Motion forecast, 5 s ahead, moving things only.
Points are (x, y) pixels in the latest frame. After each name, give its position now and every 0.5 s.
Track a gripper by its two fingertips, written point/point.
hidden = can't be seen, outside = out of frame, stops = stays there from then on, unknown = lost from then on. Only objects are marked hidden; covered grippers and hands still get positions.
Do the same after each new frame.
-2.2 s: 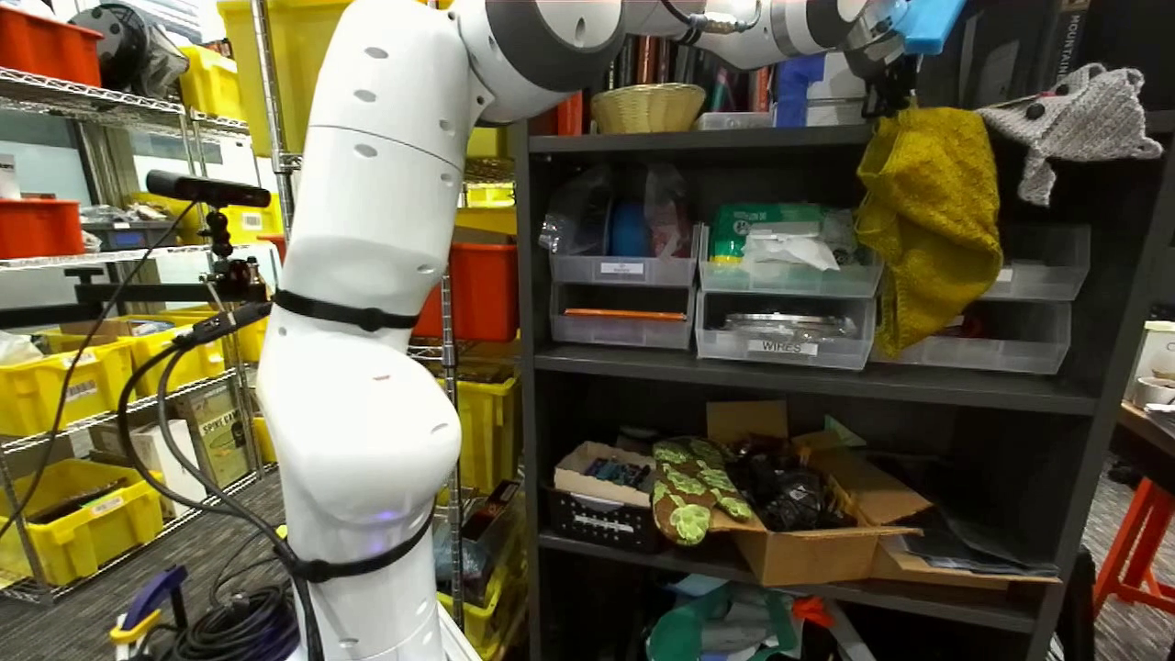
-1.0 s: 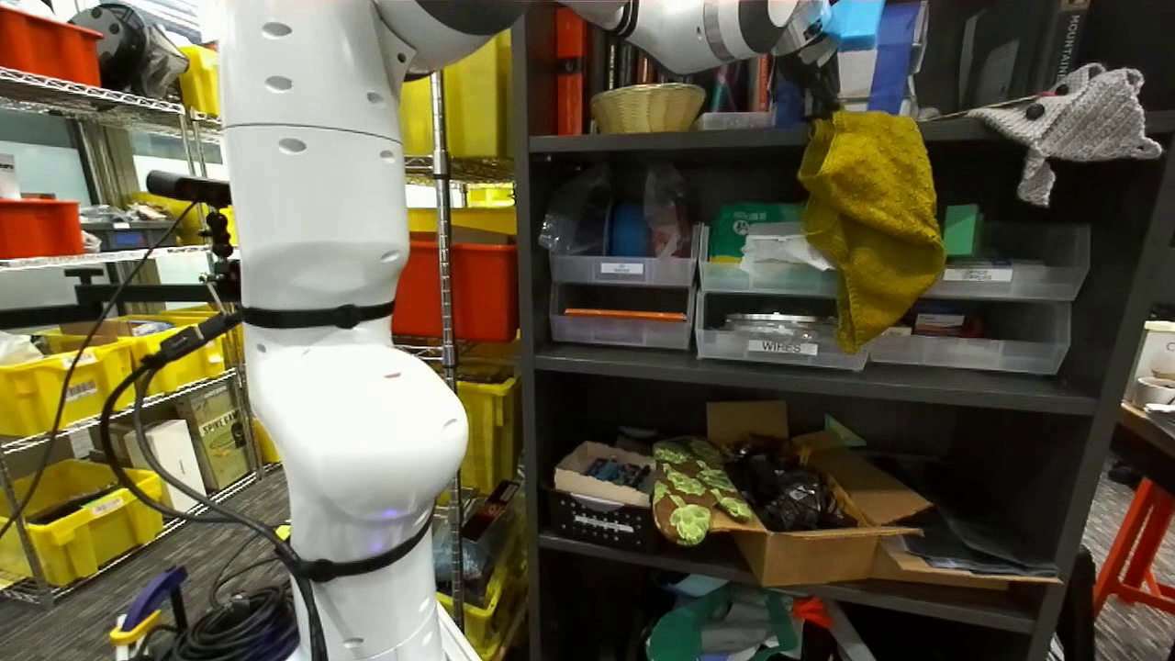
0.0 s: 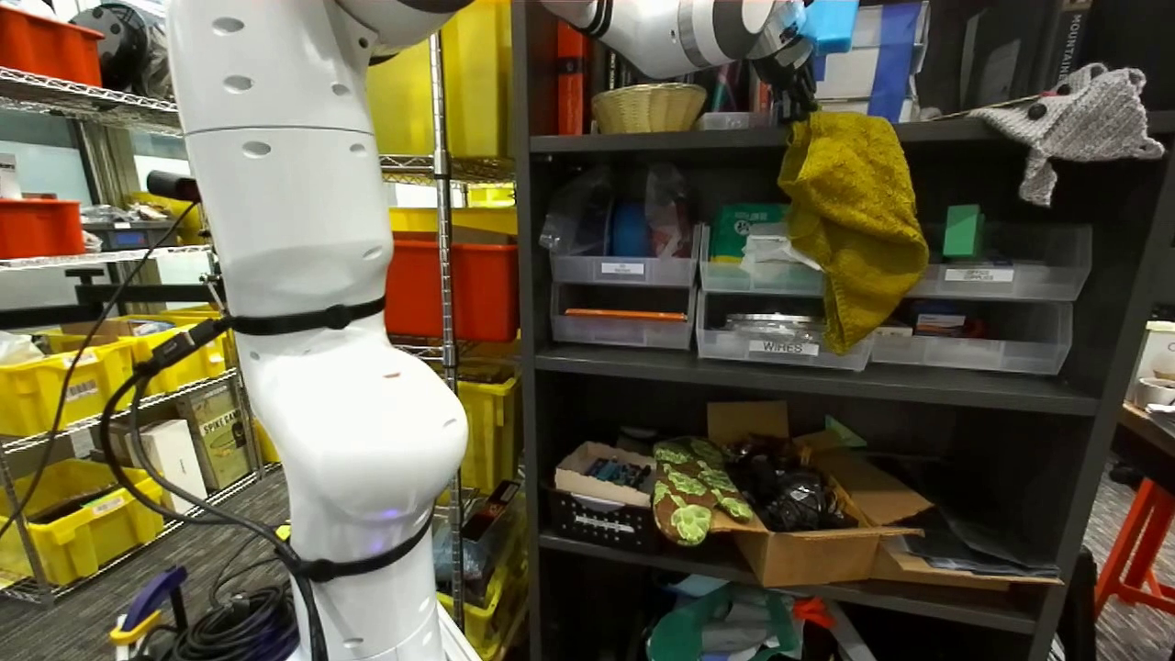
mustard yellow knitted cloth: (856, 222) (871, 231) (888, 239) (907, 238) (916, 236) (914, 227) (909, 222) (896, 222) (871, 222) (848, 222) (843, 223)
gripper: (816, 129)/(815, 130) (844, 127)/(843, 128) (902, 120)/(901, 121) (950, 113)/(949, 115) (946, 113)/(944, 115) (903, 124)/(902, 125) (882, 127)/(881, 129) (871, 127)/(870, 129) (839, 128)/(838, 130) (808, 129)/(808, 131) (810, 129)/(809, 130)

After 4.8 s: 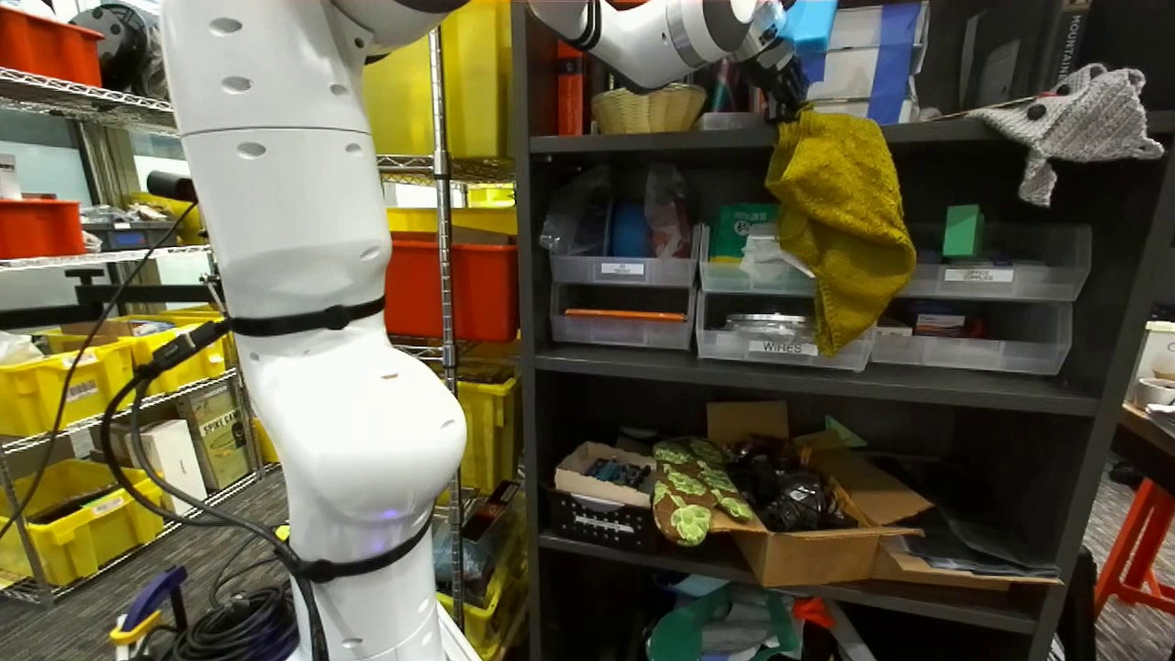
mustard yellow knitted cloth: (845, 222) (839, 224) (859, 204) (891, 147) (898, 86) (886, 59) (880, 43) (882, 44) (875, 64) (858, 100) (856, 106)
gripper: (807, 129)/(806, 131) (828, 119)/(827, 120) (889, 65)/(887, 67) outside outside outside outside outside outside outside outside

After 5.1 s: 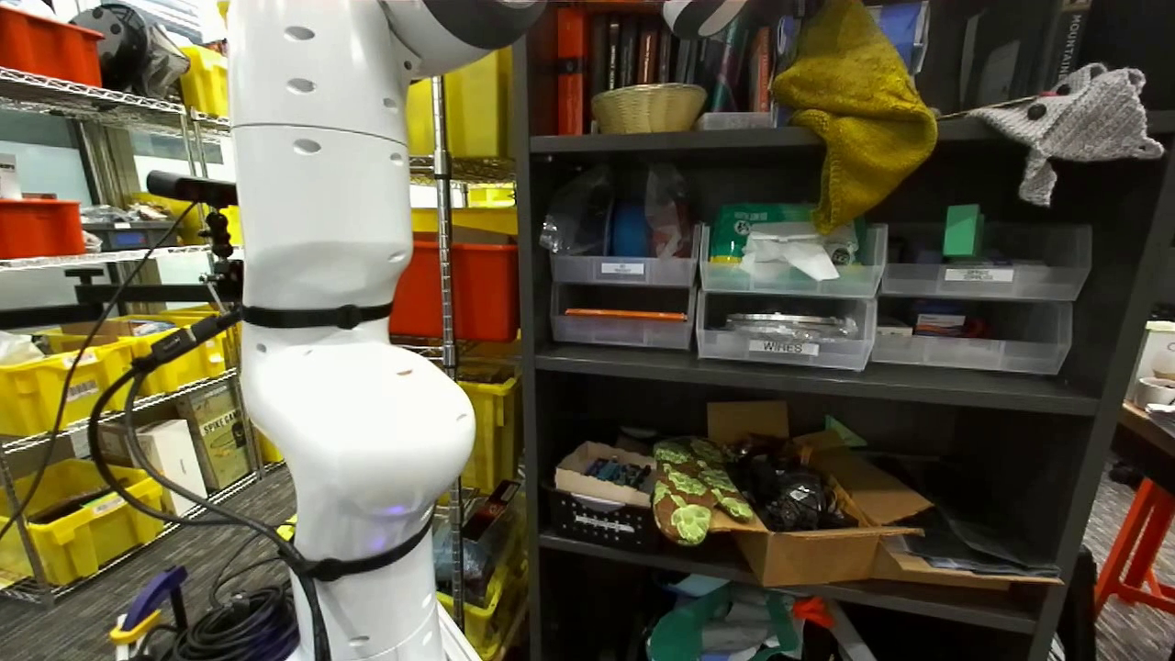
mustard yellow knitted cloth: (856, 106) (854, 126) (856, 145) (863, 196) (884, 181) (939, 122) (993, 70) (1004, 23) (997, 10) (974, 26) (967, 36)
gripper: outside (853, 8)/(853, 10) (881, 51)/(881, 53) (882, 81)/(881, 83) (888, 63)/(887, 65) outside outside outside outside outside outside

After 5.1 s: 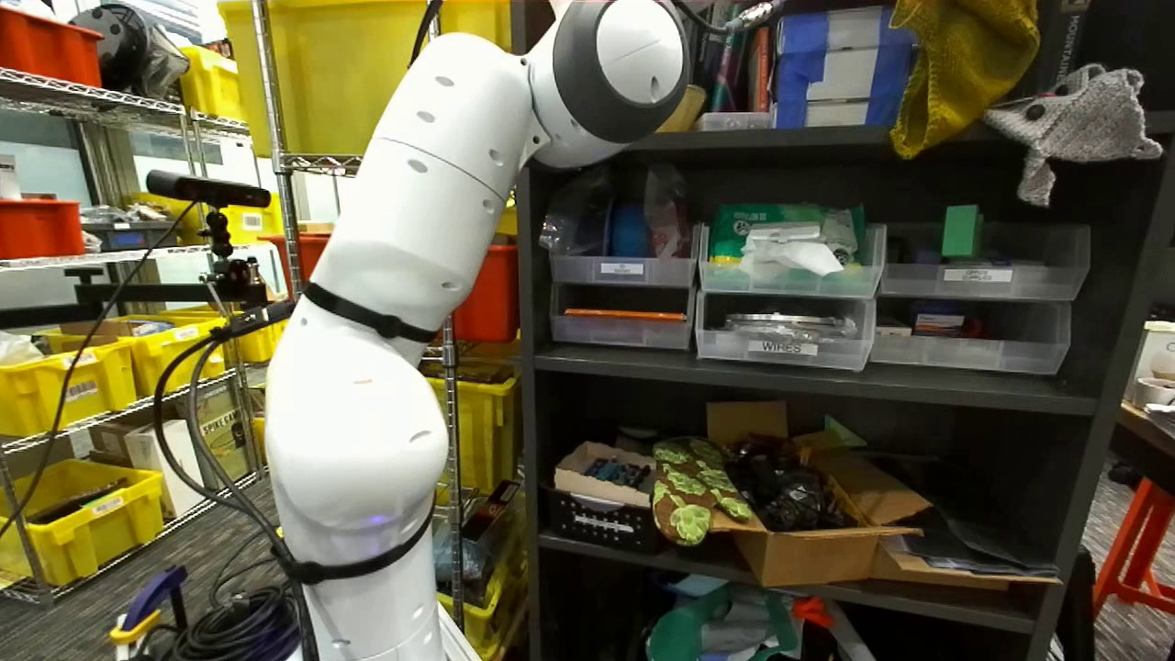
mustard yellow knitted cloth: (966, 37) (971, 18) (945, 12) (942, 13) (947, 16) (951, 25) (956, 34) (985, 46) (1018, 59) (1042, 87) (1042, 96)

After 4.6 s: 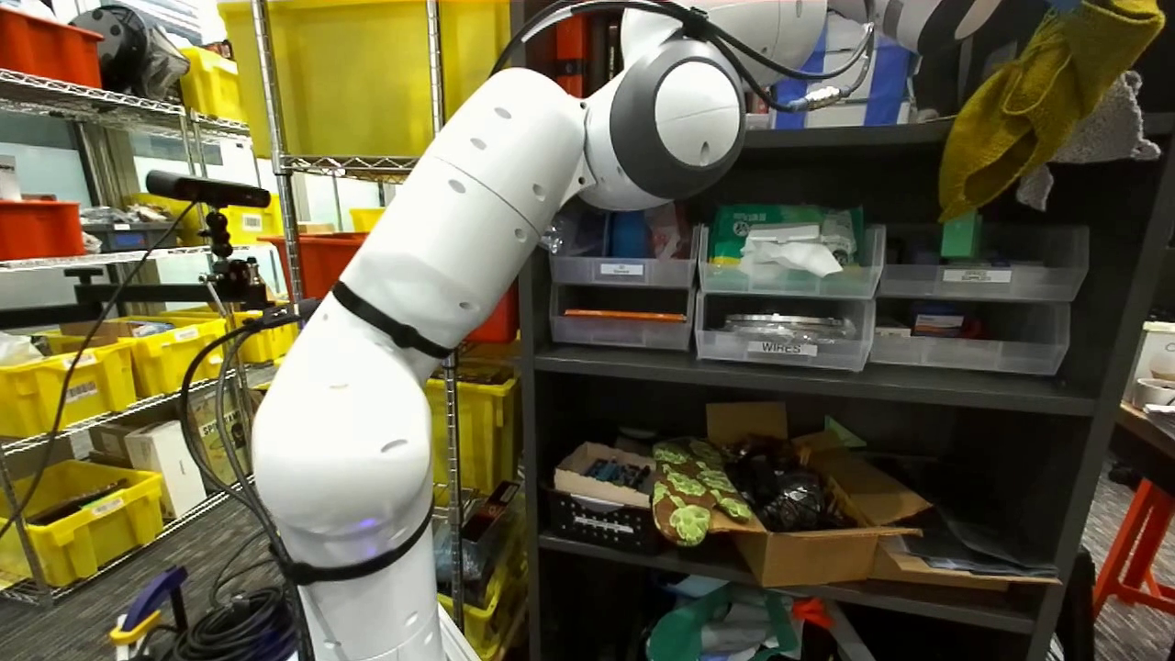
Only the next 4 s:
mustard yellow knitted cloth: (1046, 94) (1041, 97) (1011, 97) (979, 97) (971, 102) (965, 108) (962, 118) (962, 131) (960, 140)
gripper: outside outside outside outside outside outside (952, 2)/(951, 4) (945, 24)/(943, 26) (940, 45)/(938, 49)

